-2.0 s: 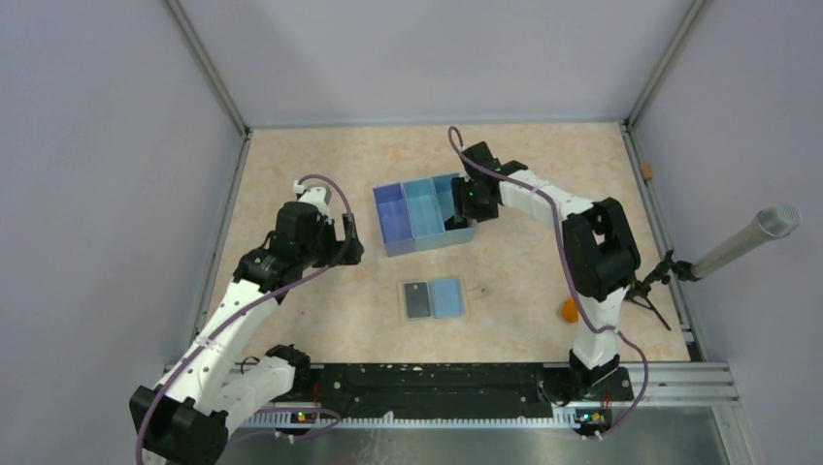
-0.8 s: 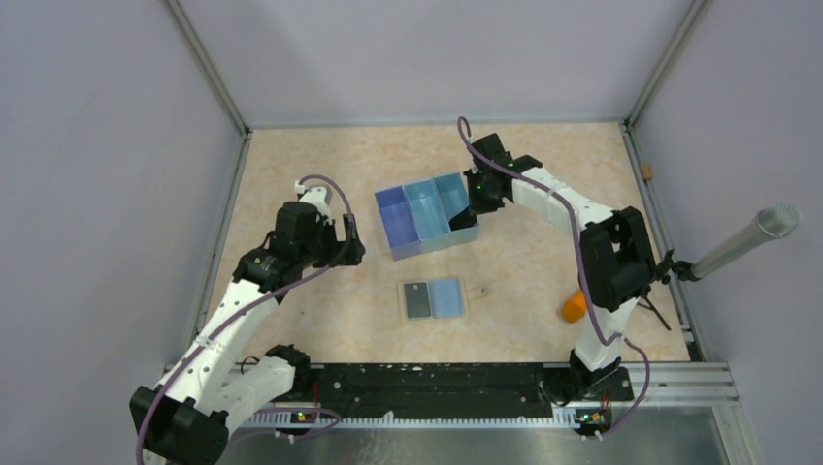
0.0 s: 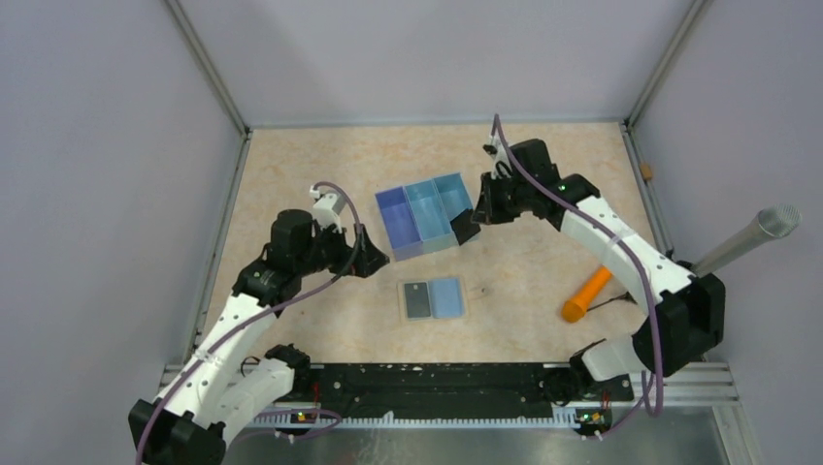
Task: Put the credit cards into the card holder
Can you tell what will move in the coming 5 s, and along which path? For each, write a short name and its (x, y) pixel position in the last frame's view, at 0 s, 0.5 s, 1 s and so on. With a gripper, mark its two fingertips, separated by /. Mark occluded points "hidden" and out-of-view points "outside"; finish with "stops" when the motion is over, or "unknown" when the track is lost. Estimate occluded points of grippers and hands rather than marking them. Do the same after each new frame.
black credit card: (465, 227) (430, 304) (434, 313) (433, 306) (431, 295) (438, 309) (441, 311) (439, 308) (435, 301) stops
robot's left gripper: (360, 253)/(388, 258) (414, 288)/(428, 305) (425, 316)/(425, 316) (427, 312)/(427, 312) (426, 297)/(426, 297) (407, 307)/(419, 305) (396, 312)/(410, 310) (397, 305)/(409, 303) stops
robot's right gripper: (471, 220)/(471, 220) (432, 291)/(432, 291) (429, 296)/(429, 296) (438, 289)/(447, 283) (434, 294)/(435, 294) (439, 309)/(439, 309) (443, 312)/(443, 312) (441, 308)/(441, 308) (437, 301)/(437, 301) stops

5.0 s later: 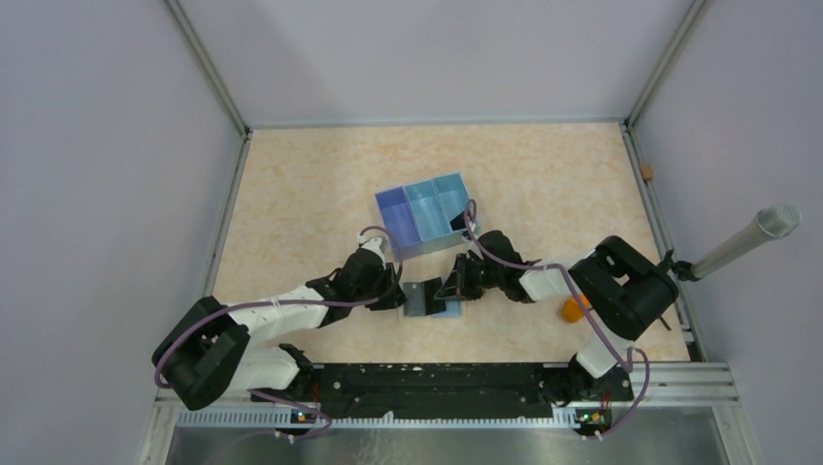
open card holder with blue sleeves: (432, 299) (435, 298) (445, 294) (456, 293) stops
robot's left gripper: (398, 300)/(406, 299) (399, 300)/(405, 299) (397, 303)/(404, 302) (400, 304)/(407, 302) (411, 305)/(417, 304) (422, 303)/(425, 303) (415, 302)/(428, 300) (376, 261)/(406, 260) (351, 246)/(382, 247) stops
robot's right gripper: (436, 296)/(436, 296) (425, 299)/(426, 299) (432, 293)/(444, 293) (444, 290)/(460, 289) (444, 295)/(459, 293) (439, 297)/(450, 296) (436, 293)/(450, 291) (467, 208)/(489, 206) (461, 219)/(481, 214) (466, 219)/(484, 215) (472, 217)/(489, 213)

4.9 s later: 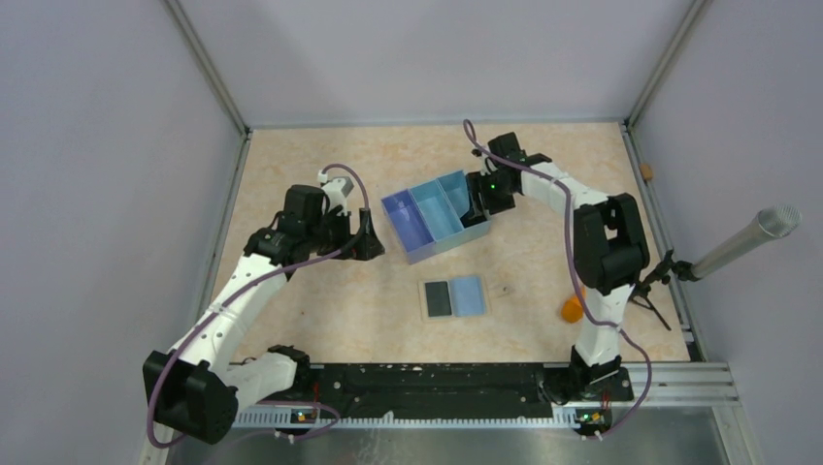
black credit card: (473, 217) (475, 216) (476, 213) (477, 197) (442, 258) (435, 286) (435, 294) (438, 297) (444, 298) stops
robot's left gripper: (351, 247)/(382, 249) (353, 249)/(384, 251) (354, 250)/(384, 251) (362, 253)/(390, 256) (407, 263)/(429, 275) (425, 291)/(432, 296) (434, 303)/(434, 303) (442, 303)/(442, 303) (451, 304)/(451, 304) stops
robot's right gripper: (471, 217)/(489, 213) (478, 213)/(489, 210) (484, 206)/(485, 206) (481, 188)/(481, 188) (443, 245)/(443, 245) (432, 274)/(432, 274) (449, 264)/(461, 260) (499, 270)/(517, 271) (504, 287)/(515, 288) (505, 285)/(506, 286) (506, 285)/(506, 285)

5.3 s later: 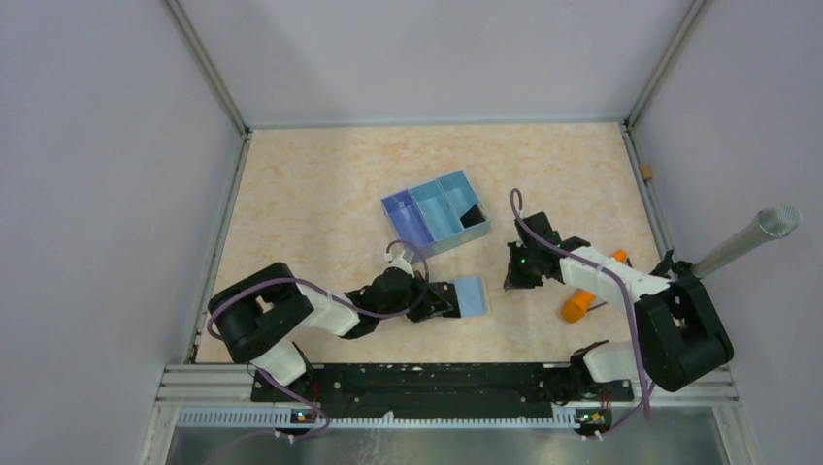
black credit card: (446, 299) (448, 300) (449, 300) (450, 299) (451, 296) (453, 296) (453, 297) (457, 296) (466, 295) stops
robot's left gripper: (451, 306)/(451, 306) (452, 307)/(452, 307) (454, 307)/(454, 307) (455, 304)/(455, 304) (456, 302)/(456, 302) (457, 303)/(460, 301) (448, 305)/(460, 300) (445, 300)/(458, 296) (457, 298)/(470, 295) (460, 298)/(473, 296) (469, 293)/(482, 291)

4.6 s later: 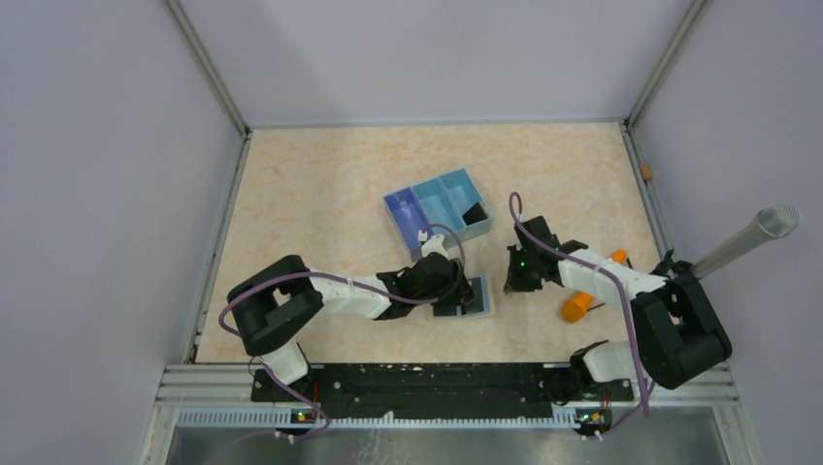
black credit card: (472, 295) (468, 298) (467, 298) (466, 298) (465, 298) (467, 298) (468, 298) (465, 297) (460, 297) (456, 296) (452, 295)
robot's left gripper: (462, 296)/(475, 294) (468, 293)/(483, 291) (430, 294)/(453, 292) (411, 310)/(430, 308) (417, 307)/(431, 306) stops
robot's right gripper: (506, 289)/(506, 289) (504, 288)/(504, 288) (493, 283)/(502, 283) (475, 302)/(479, 302) (476, 305)/(478, 305) (475, 302)/(477, 302) (480, 306)/(483, 306) (476, 305)/(478, 305) (471, 305)/(473, 305) (466, 306)/(468, 306) (457, 299)/(460, 300)

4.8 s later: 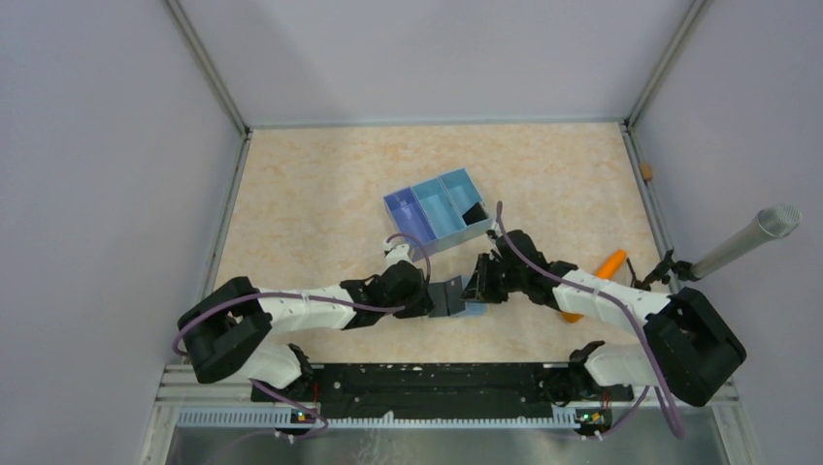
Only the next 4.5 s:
black credit card: (454, 295) (447, 295) (442, 295) stops
robot's left gripper: (422, 307)/(434, 305) (420, 307)/(432, 306) (388, 303)/(414, 298) (342, 264)/(375, 257) (319, 248)/(352, 242) (319, 248)/(352, 242) (321, 248)/(354, 242) stops
robot's right gripper: (460, 298)/(463, 298) (448, 304)/(452, 304) (426, 299)/(439, 298) (441, 242)/(463, 239) (479, 206)/(504, 201) (476, 215)/(497, 209) (485, 212)/(502, 207) (490, 206)/(498, 204) (494, 203)/(496, 202) (497, 188)/(497, 188)

